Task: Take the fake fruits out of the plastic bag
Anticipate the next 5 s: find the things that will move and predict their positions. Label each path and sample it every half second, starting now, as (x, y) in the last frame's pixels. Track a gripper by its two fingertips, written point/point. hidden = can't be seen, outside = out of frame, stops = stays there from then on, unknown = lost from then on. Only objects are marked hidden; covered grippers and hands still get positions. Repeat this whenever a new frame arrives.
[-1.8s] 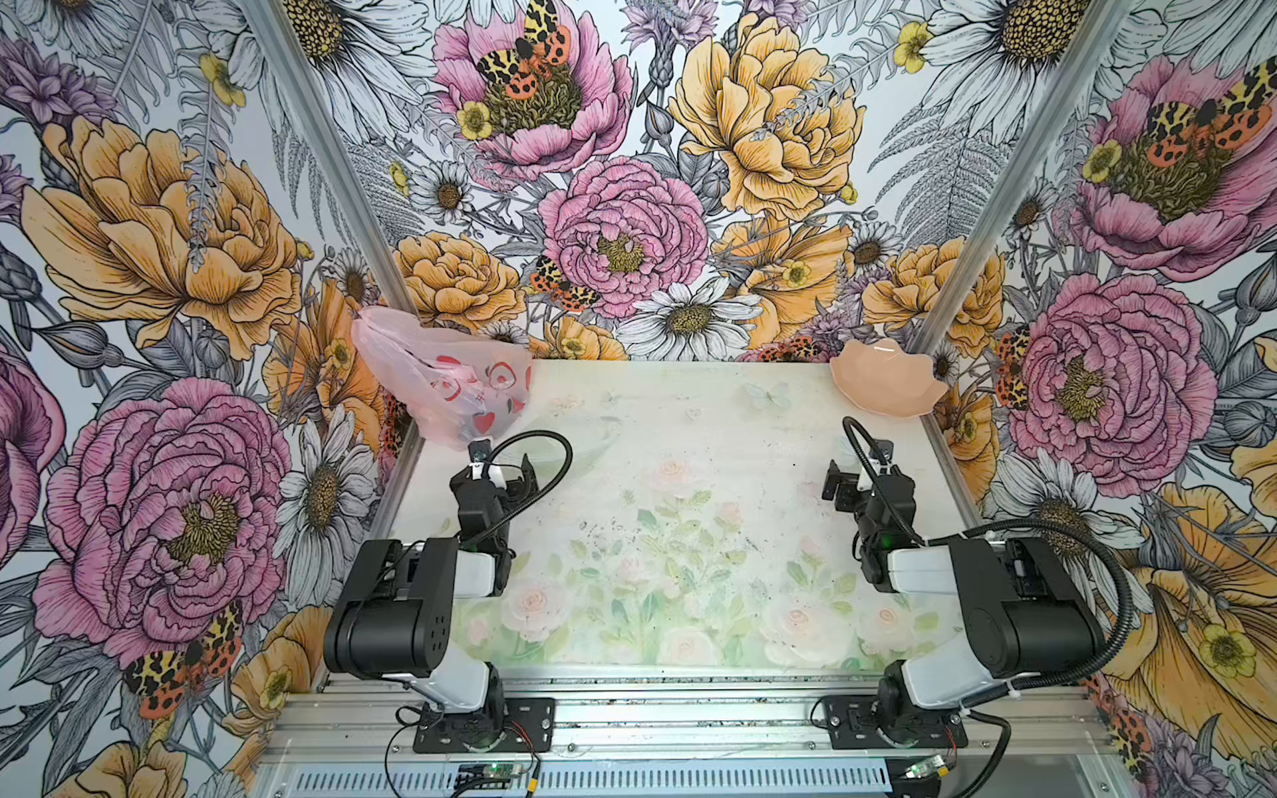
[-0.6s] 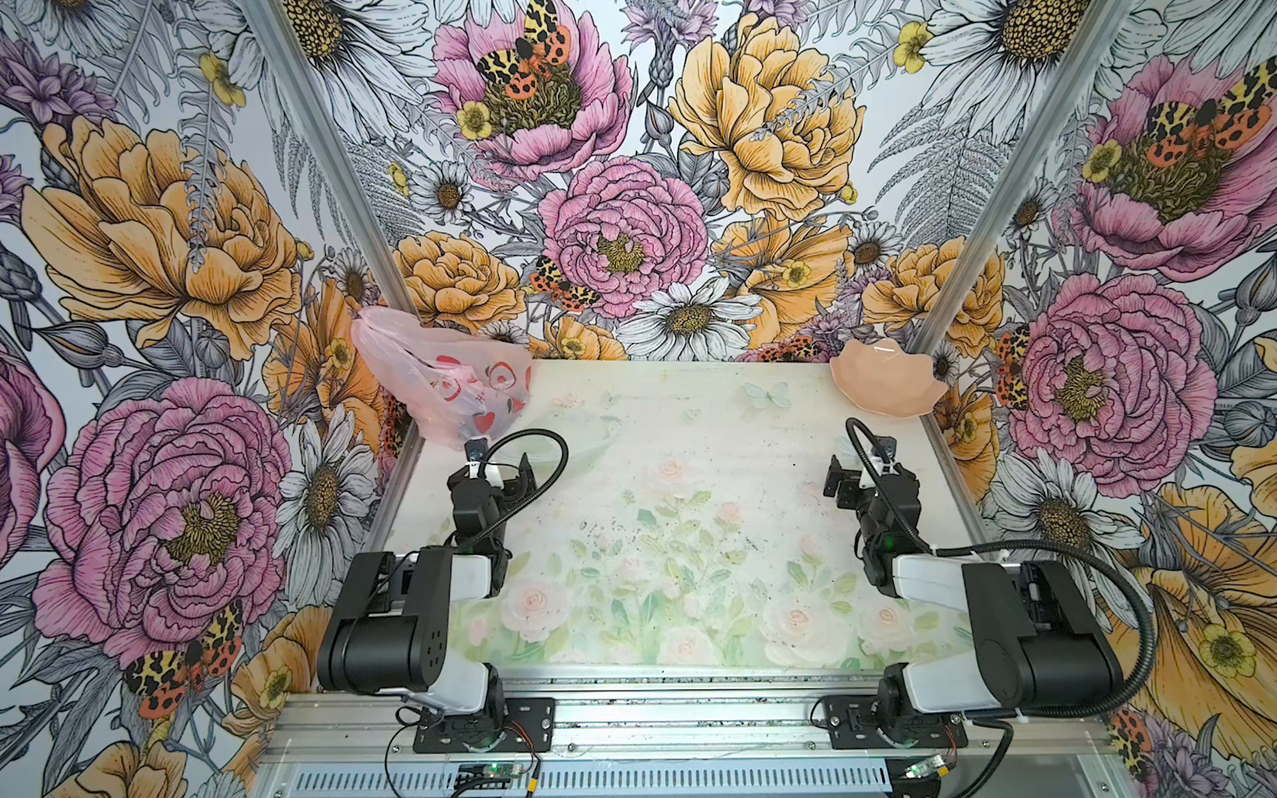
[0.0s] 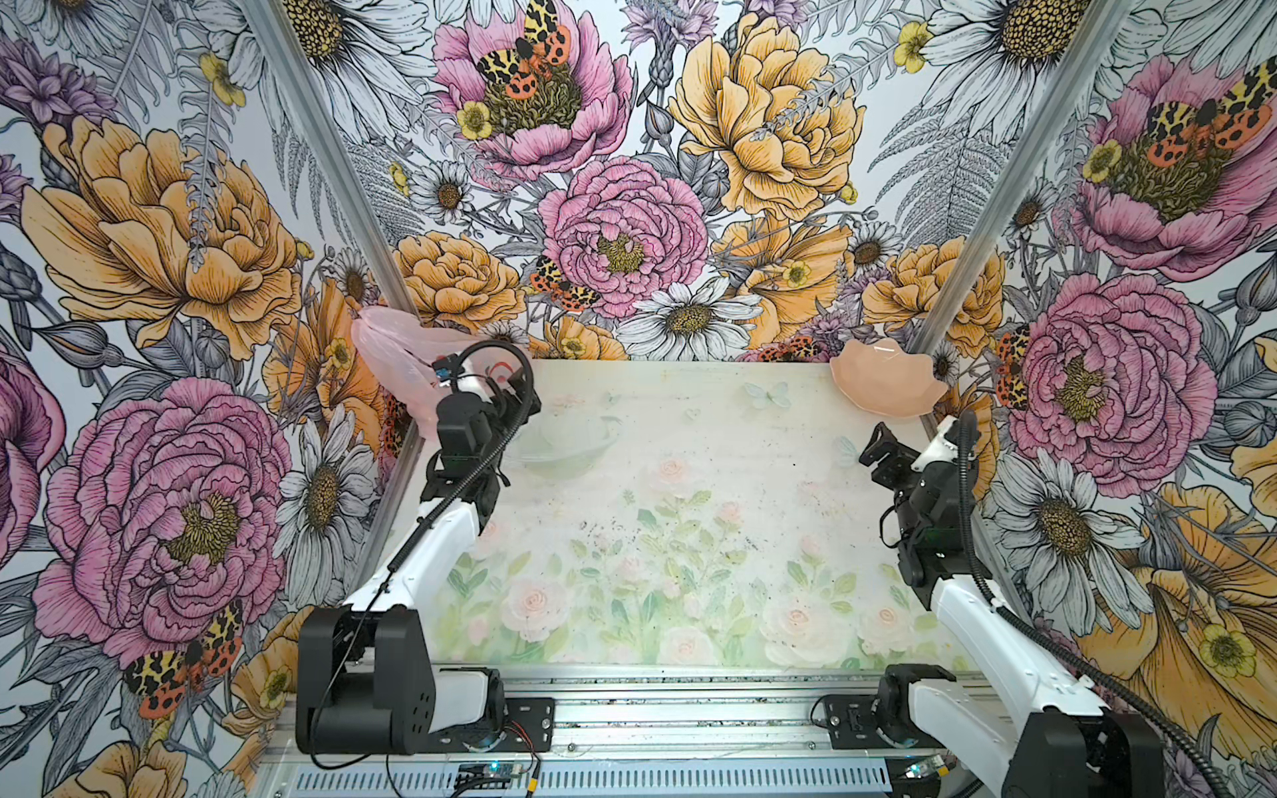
pink plastic bag: (451, 379) (451, 379) (451, 379) (452, 379) (466, 378) (529, 373) (651, 419) (697, 440) stops
robot's left gripper: (481, 390)/(526, 371) (462, 382)/(502, 353) (392, 377)/(430, 339) (391, 374)/(423, 341) (431, 343)/(432, 342) (564, 339)/(564, 339) (691, 387)/(692, 387) (696, 430)/(721, 439) (639, 393)/(691, 410) (596, 406)/(645, 400) (684, 384)/(734, 386)
robot's right gripper: (880, 426)/(928, 451) (861, 442)/(903, 465) (851, 446)/(889, 468) (836, 445)/(875, 464) (839, 450)/(878, 470) (851, 453)/(890, 477) (822, 437)/(859, 458) (786, 431)/(823, 445) (738, 388)/(774, 400) (725, 385)/(761, 399) (725, 396)/(736, 399)

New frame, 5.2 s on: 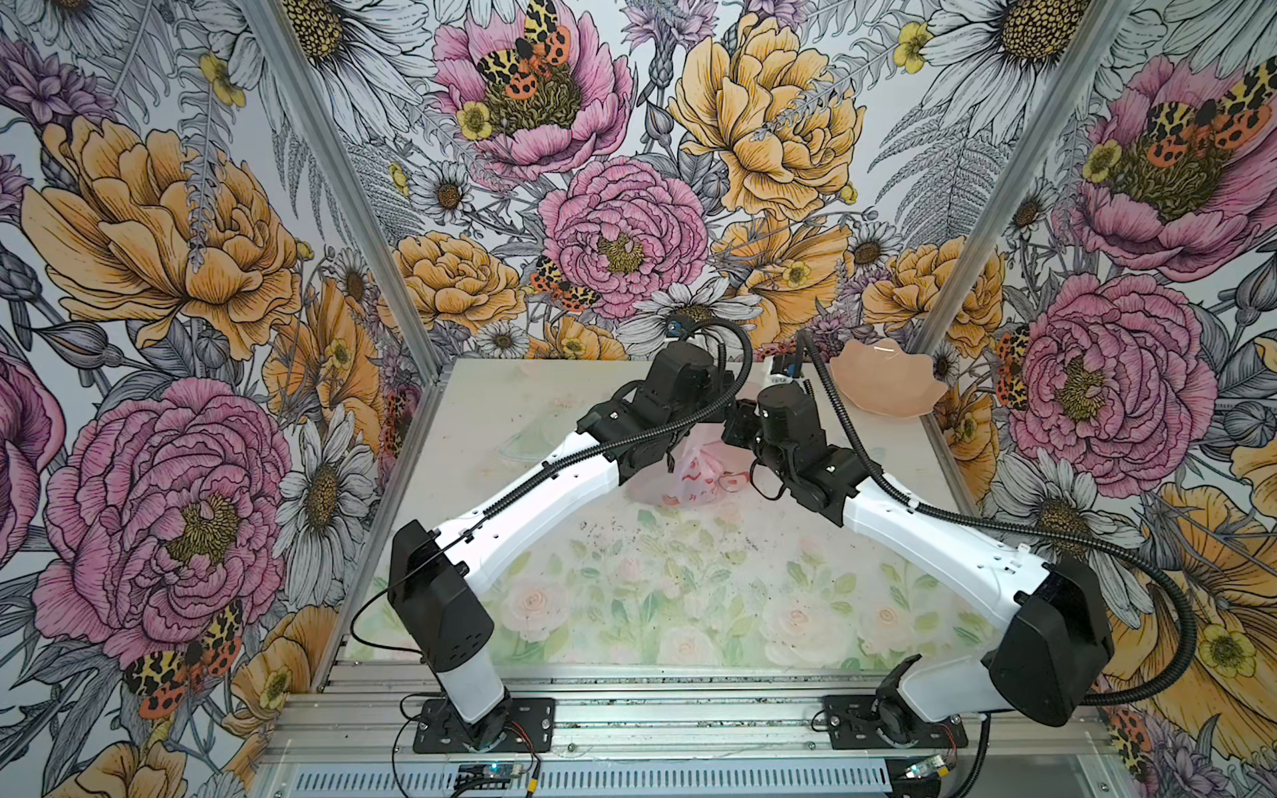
pink plastic bag: (692, 447) (692, 453) (694, 455) (696, 459) (695, 460) (698, 465) (702, 475) (699, 472) (696, 475) stops
yellow lemon: hidden hidden (682, 433) (682, 437) (683, 436) (684, 435) hidden (664, 453) stops
bright green lime: hidden (706, 429) (716, 433) (714, 435) (714, 435) (717, 439) (723, 449) (700, 456) stops
robot's left gripper: (688, 379)/(733, 379) (667, 385)/(670, 384) (591, 425)/(592, 424) (572, 445)/(604, 431) (601, 393)/(647, 388) (627, 450)/(666, 453) (639, 481)/(653, 481) (604, 443)/(605, 442) (642, 446)/(642, 446) stops
robot's right gripper: (727, 404)/(734, 407) (752, 396)/(753, 397) (789, 433)/(790, 433) (789, 457)/(790, 457) (778, 453)/(779, 453) (781, 449)/(783, 449) (797, 451)/(798, 451) (817, 458)/(819, 458) (787, 458)/(823, 465) (769, 432)/(822, 427) (722, 464)/(763, 454)

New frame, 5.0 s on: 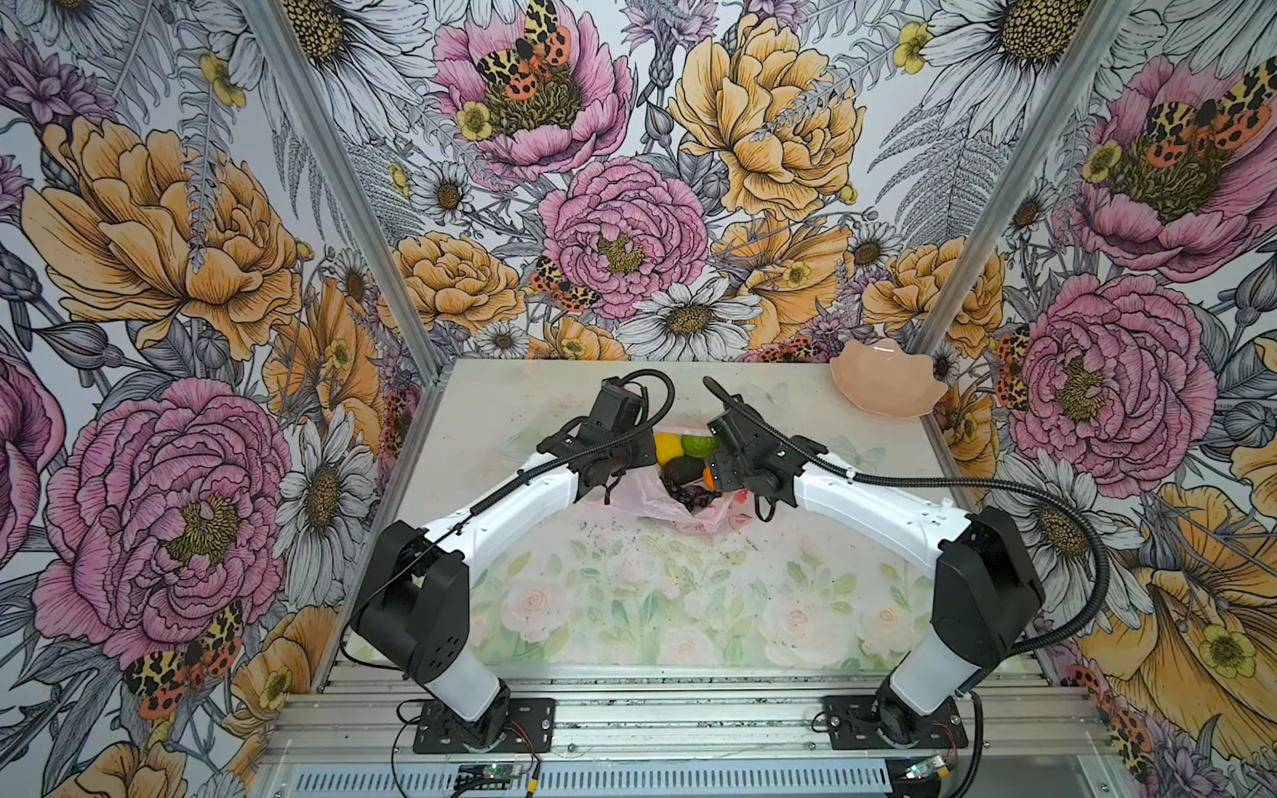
yellow lemon: (668, 449) (666, 449) hidden (654, 473) (654, 473) (654, 477) (653, 482) (654, 477) stops
bright green lime: (698, 447) (698, 447) hidden (688, 475) stops
yellow banana: hidden hidden (698, 527) (710, 528) (712, 531) (712, 527) (713, 521) (716, 523) (718, 525) (718, 525) (720, 507)
robot's left gripper: (643, 442)/(644, 442) (621, 437)/(622, 437) (594, 429)/(595, 429) (583, 451)/(593, 447) (557, 455)/(601, 436) (587, 497)/(610, 486) (578, 512)/(579, 511) (614, 486)/(615, 486) (624, 485)/(624, 484) (627, 486)/(629, 486) (611, 476)/(612, 475)
robot's right gripper: (722, 464)/(763, 454) (741, 446)/(742, 446) (753, 450)/(754, 450) (750, 466)/(751, 467) (734, 462)/(735, 462) (743, 457)/(745, 458) (763, 446)/(764, 447) (765, 440)/(786, 456) (749, 469)/(782, 483) (727, 476)/(752, 486) (758, 458)/(759, 459)

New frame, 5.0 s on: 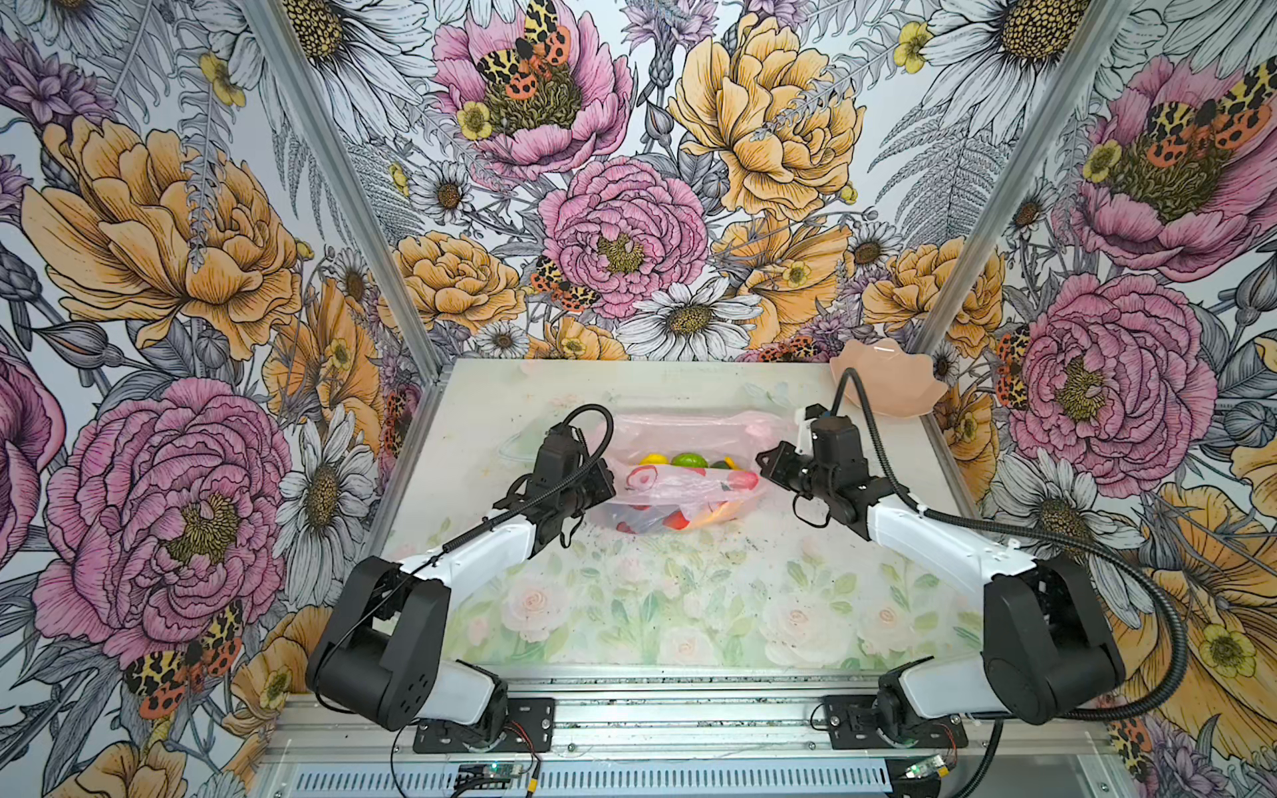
yellow banana: (720, 507) (738, 485) (738, 485) (742, 485) (742, 485) hidden (742, 491) (732, 493) (731, 496) (729, 497) (709, 494)
robot's left gripper: (611, 476)/(612, 476) (597, 491)/(608, 482) (578, 471)/(620, 453) (598, 480)/(599, 480) (606, 481)/(607, 481) (624, 476)/(625, 476) (641, 494)/(641, 494) (618, 490)/(619, 490) (603, 485)/(604, 485) (598, 481)/(599, 481) (560, 477)/(561, 476)
robot's right gripper: (757, 458)/(758, 459) (764, 475)/(765, 475) (755, 478)/(756, 479) (774, 476)/(775, 476) (751, 462)/(786, 462) (676, 474)/(707, 463) (652, 415)/(671, 412) (663, 420)/(679, 420) (699, 421)/(734, 418) (739, 452)/(764, 444) (752, 449)/(753, 449)

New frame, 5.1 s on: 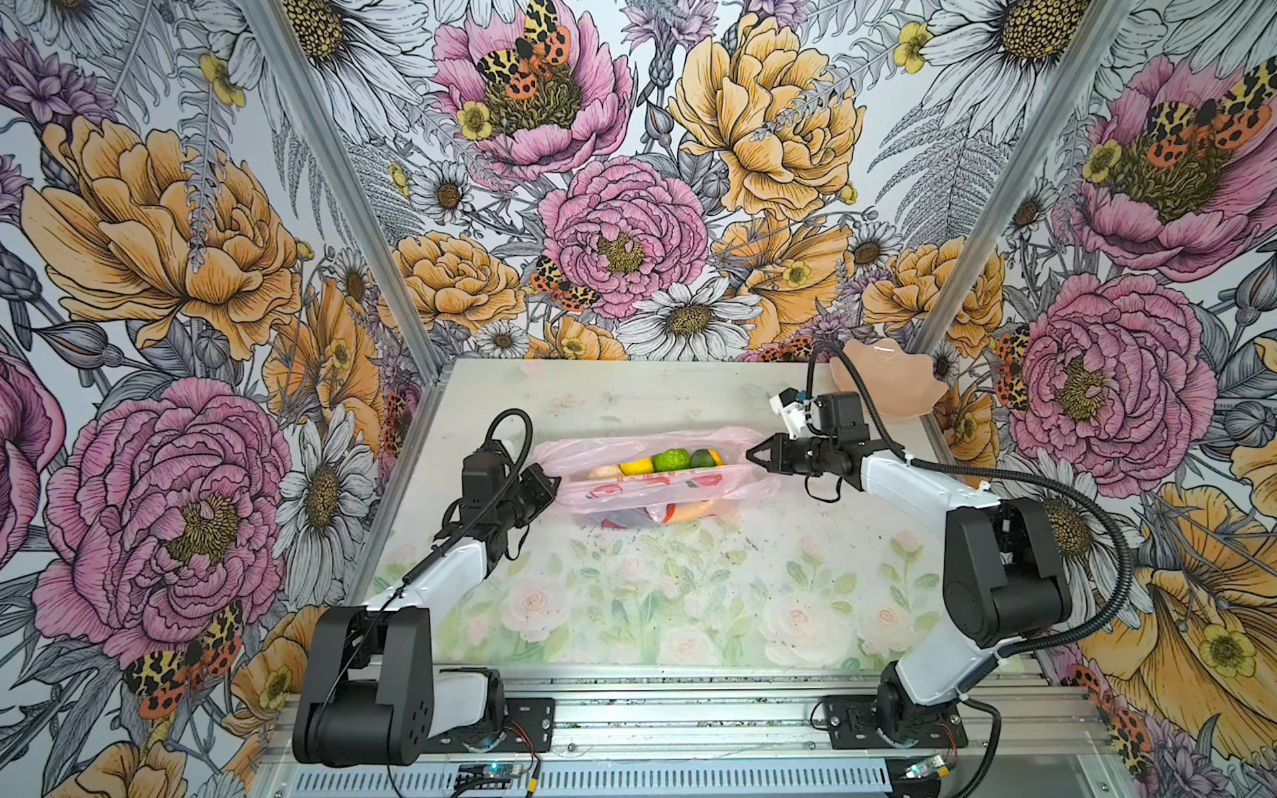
pink plastic bag: (657, 477) (664, 475) (674, 471) (674, 476) (674, 481) (682, 489) (684, 495) (660, 475) (651, 475) (641, 475) (603, 481)
bright green lime: (670, 463) (673, 464) (676, 457) (678, 457) (680, 457) (688, 461) (692, 467) (664, 449) hidden hidden (593, 451)
small orange: hidden hidden hidden hidden (700, 485) (706, 483) (714, 485) (686, 465) (680, 462) (674, 459) (631, 453)
yellow banana: (704, 493) (706, 493) (712, 487) (710, 491) (708, 495) (720, 491) (728, 495) (702, 459) (696, 456) (690, 453) (638, 443)
dark grape bunch: hidden hidden hidden hidden (645, 505) (652, 503) (660, 505) (641, 495) (638, 492) (635, 489) (593, 505)
robot's left gripper: (557, 477)/(558, 477) (561, 477)/(561, 476) (580, 471)/(581, 470) (600, 496)/(601, 496) (607, 511)/(607, 510) (611, 519)/(611, 518) (613, 529)/(614, 529) (575, 539)/(609, 526) (593, 465)/(642, 463) (609, 468)/(635, 470) (560, 483)/(569, 480)
robot's right gripper: (750, 454)/(751, 454) (757, 448)/(757, 449) (760, 419)/(779, 429) (723, 452)/(758, 462) (733, 472)/(770, 482) (775, 505)/(776, 505) (774, 515)/(775, 516) (731, 466)/(732, 466) (730, 461)/(731, 461) (723, 454)/(724, 454) (663, 438)/(664, 438)

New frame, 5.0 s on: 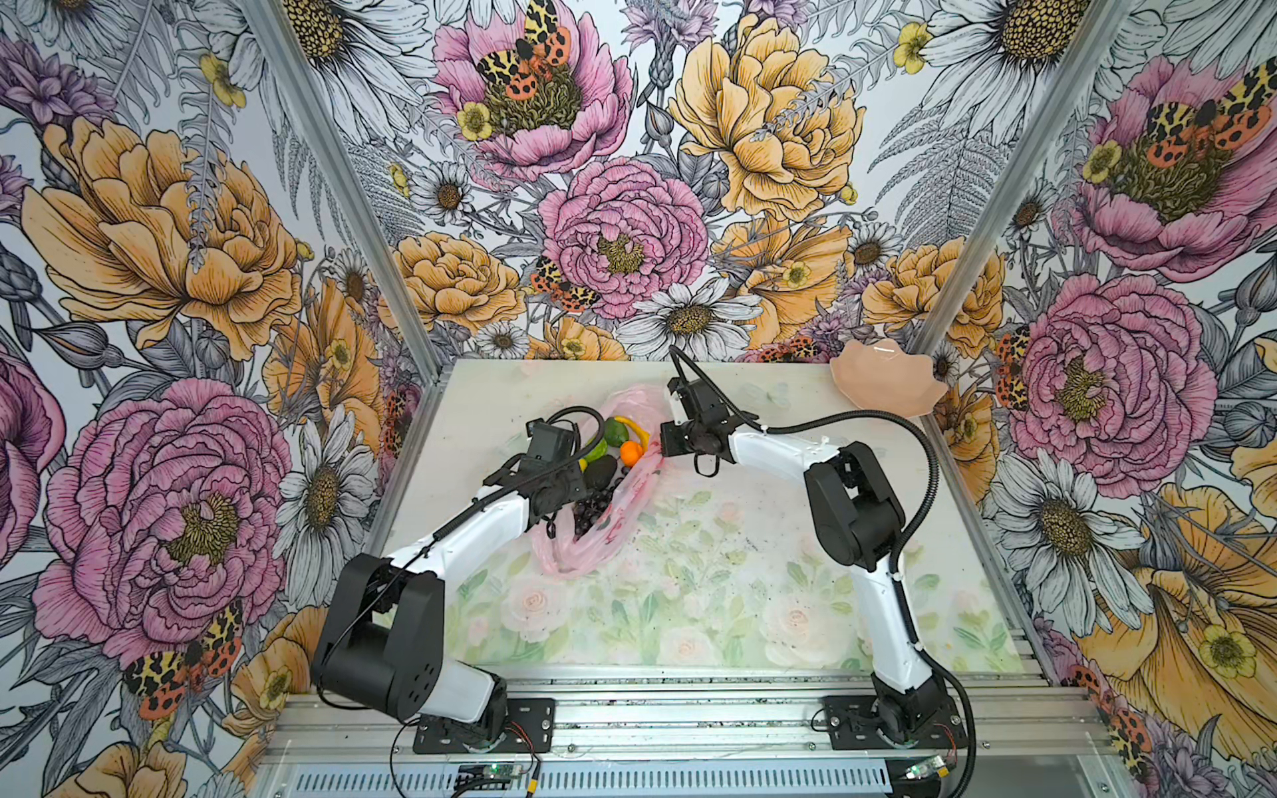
peach scalloped bowl: (888, 377) (888, 377) (888, 377) (888, 377) (888, 377) (888, 377) (887, 376) (886, 375) (882, 375) (856, 379) (818, 405)
robot's left gripper: (560, 483)/(569, 480) (547, 489)/(548, 488) (560, 490)/(562, 490) (555, 496)/(556, 495) (559, 496)/(560, 495) (564, 504)/(566, 503) stops
robot's right gripper: (663, 438)/(664, 438) (644, 438)/(674, 434) (606, 480)/(643, 473) (642, 508)/(675, 500) (670, 475)/(708, 472) (824, 419)/(853, 442) (882, 406)/(896, 431) (885, 398)/(892, 418) (882, 405)/(885, 415) (875, 415)/(876, 416) (832, 452)/(833, 453)

